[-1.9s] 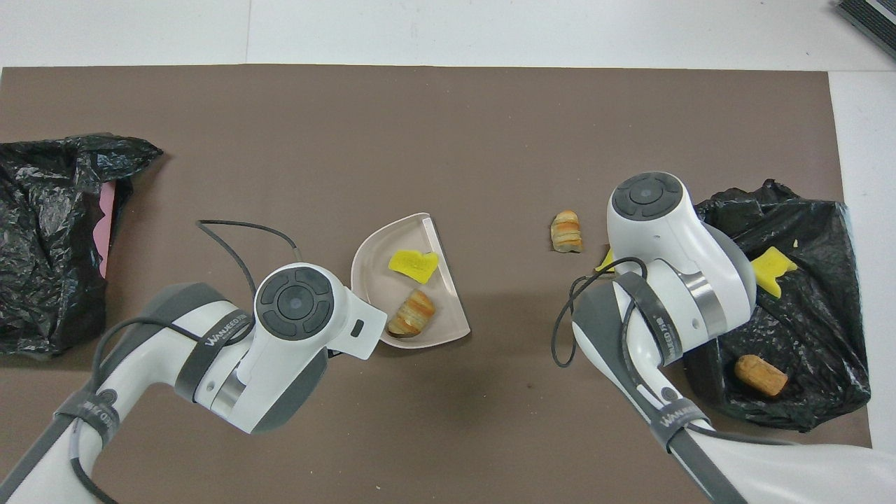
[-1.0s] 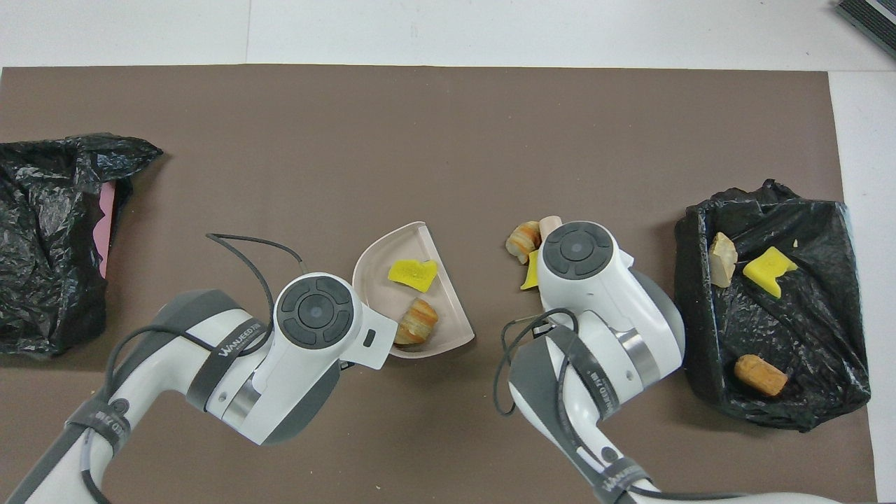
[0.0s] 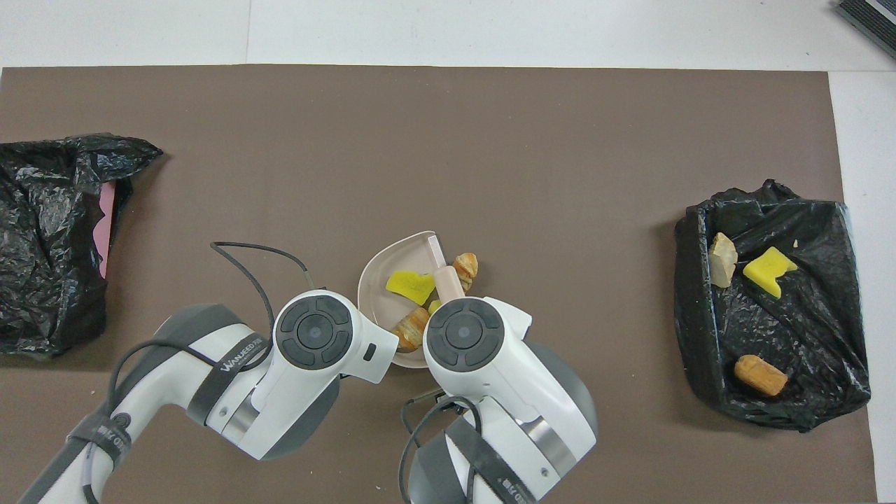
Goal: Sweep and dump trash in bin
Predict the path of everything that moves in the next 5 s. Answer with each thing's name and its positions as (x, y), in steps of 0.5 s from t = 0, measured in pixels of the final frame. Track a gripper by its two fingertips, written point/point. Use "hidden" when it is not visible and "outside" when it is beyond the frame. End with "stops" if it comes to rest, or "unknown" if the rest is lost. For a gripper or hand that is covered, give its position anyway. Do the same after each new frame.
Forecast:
beige dustpan: (399, 305) (399, 305) (399, 305) (399, 305) (392, 299) (352, 273) (300, 241) (235, 219) (174, 206) (31, 230) (2, 232)
beige hand brush: (463, 333) (487, 301) (486, 296) (473, 303) (451, 316) (448, 341) (448, 391) (436, 423) (425, 441) stops
yellow sponge piece: (410, 286) (412, 286) (412, 286) (407, 287) (389, 284) (345, 258) (292, 224) (228, 202) (172, 189) (29, 213) hidden
crusty bread chunk: (412, 329) (413, 329) (414, 329) (412, 333) (397, 334) (347, 309) (288, 279) (217, 263) (154, 253) hidden hidden
small striped croissant: (463, 270) (481, 263) (468, 278) (445, 297) (416, 308) (374, 282) (322, 253) (259, 234) (203, 223) (48, 246) hidden
yellow and green sponge piece: (440, 314) (448, 316) (448, 317) (448, 318) hidden (377, 315) (321, 286) (253, 270) (194, 260) (40, 287) hidden
robot's left gripper: (336, 339)/(330, 322) (336, 338)/(330, 322) (336, 340)/(330, 323) (336, 339)/(330, 323) (319, 328)/(313, 312) (274, 300)/(269, 283) (197, 264)/(192, 246) (106, 244)/(102, 223) outside outside outside
robot's right gripper: (496, 388)/(481, 394) (550, 323)/(536, 329) (537, 324)/(523, 330) (470, 377)/(455, 383) (470, 373)/(455, 378) (475, 410)/(458, 413) (462, 476)/(445, 477) outside outside outside (441, 477)/(401, 477)

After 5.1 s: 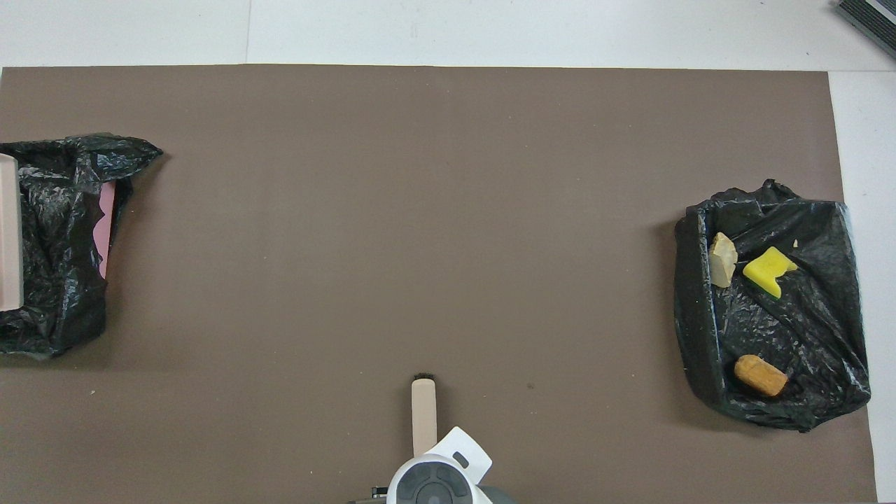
beige dustpan: (0, 232) (0, 235) hidden hidden (6, 272) (56, 247) (131, 240) (268, 215) (366, 227) (420, 246) (421, 248)
crusty bread chunk: hidden hidden (6, 281) (12, 299) hidden (13, 300) (13, 300) hidden hidden (13, 300) (13, 300)
yellow and green sponge piece: hidden (0, 297) (42, 276) (46, 284) (46, 284) (46, 284) (46, 284) hidden hidden (46, 284) (46, 284)
robot's left gripper: outside outside outside outside outside (5, 313)/outside (157, 295)/(134, 292) (282, 279)/(260, 278) (384, 285)/(365, 285) (434, 296)/(406, 298) (390, 243)/(336, 254)
robot's right gripper: (446, 470)/(402, 469) (584, 377)/(515, 377) (709, 287)/(633, 283) (751, 254)/(672, 245) (820, 256)/(737, 240) (833, 264)/(749, 252) (838, 261)/(754, 254) stops

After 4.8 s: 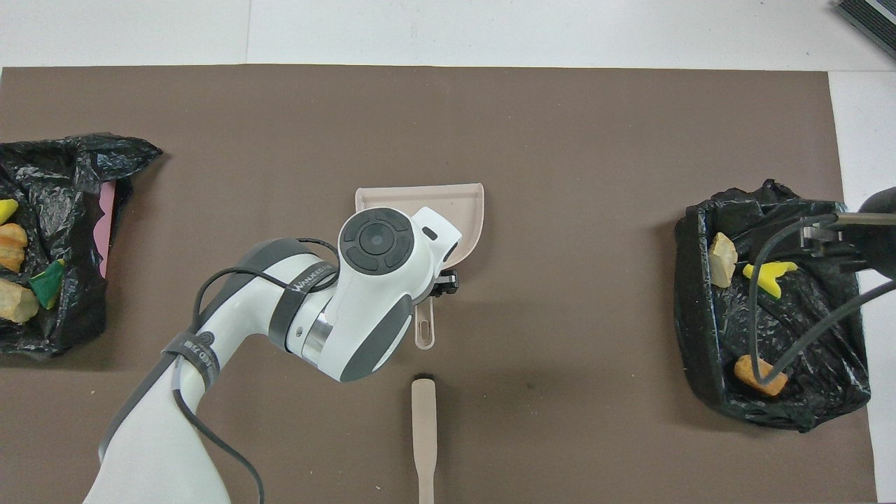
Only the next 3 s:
robot's left gripper: (415, 264)/(361, 273) (307, 198)/(250, 211) (186, 191)/(121, 197) (143, 207)/(73, 204) (118, 229)/(42, 224) (109, 244)/(30, 238) (87, 245)/(2, 239)

